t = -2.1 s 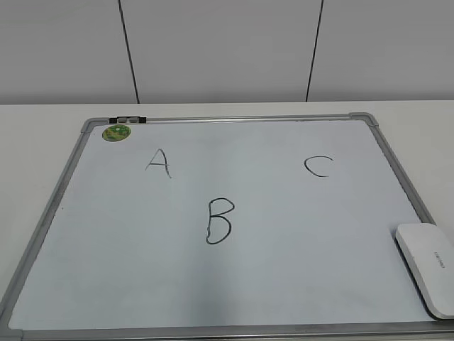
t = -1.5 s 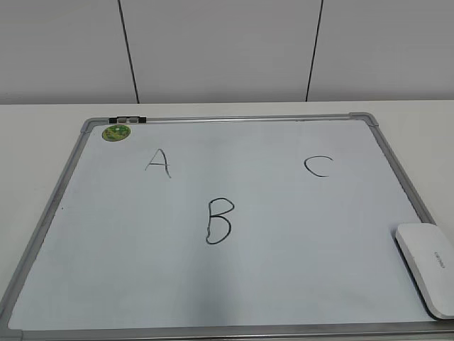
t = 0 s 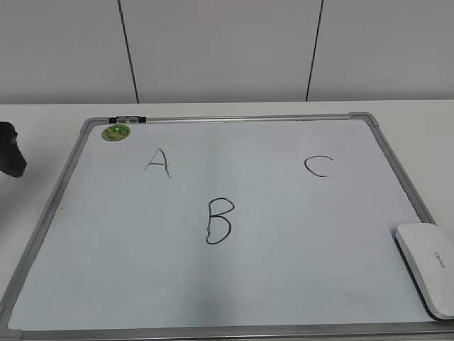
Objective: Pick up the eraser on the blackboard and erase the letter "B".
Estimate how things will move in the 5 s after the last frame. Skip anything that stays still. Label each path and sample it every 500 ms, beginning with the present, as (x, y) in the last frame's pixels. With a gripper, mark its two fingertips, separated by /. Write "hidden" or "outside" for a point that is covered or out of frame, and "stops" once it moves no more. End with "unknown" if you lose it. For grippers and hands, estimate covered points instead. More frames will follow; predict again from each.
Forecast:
robot's left gripper: outside/(26, 150) (31, 178)/(59, 179) (49, 189)/(66, 189) (53, 190)/(65, 189) (60, 191)/(64, 191) stops
robot's right gripper: outside outside outside outside outside outside outside outside (440, 268)/outside (419, 270)/outside (418, 278)/outside

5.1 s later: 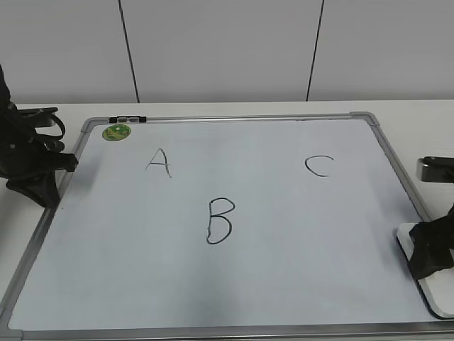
white board eraser: (435, 269) (423, 240) (327, 182) (268, 194) (252, 203) (249, 208) (225, 226) (197, 245) (221, 225) (246, 205) (269, 188)
robot's right gripper: (417, 276)/(453, 274) (409, 248)/(445, 247) (311, 191)/(343, 182) (236, 204)/(264, 190) (239, 213)/(263, 196) (236, 217)/(260, 201) (207, 242)/(231, 219) (185, 264)/(208, 235) (192, 249)/(215, 223) (236, 212)/(261, 195) (252, 198)/(277, 182)

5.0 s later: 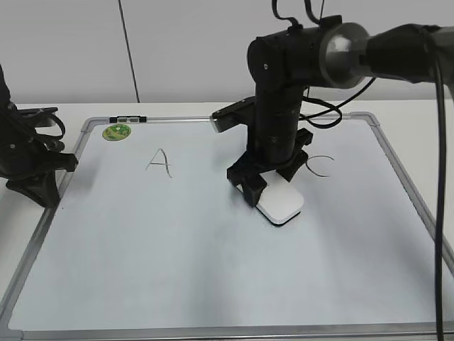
white board eraser: (268, 193) (309, 171) (383, 186) (423, 172) (407, 180) (397, 187) stops
robot's left gripper: (61, 192)/(63, 192) (61, 192)/(63, 192) (61, 192)/(63, 192) (60, 192)/(62, 192) (61, 192)/(63, 192) (61, 192)/(63, 192) (60, 189)/(65, 188) (48, 133)/(70, 133) (8, 32)/(35, 30) outside outside
robot's right gripper: (251, 201)/(276, 185) (270, 169)/(299, 152) (363, 203)/(398, 192) (410, 179)/(447, 178) (382, 179)/(414, 178) (375, 189)/(411, 190) (386, 151)/(424, 151) (408, 115)/(449, 116) outside outside outside

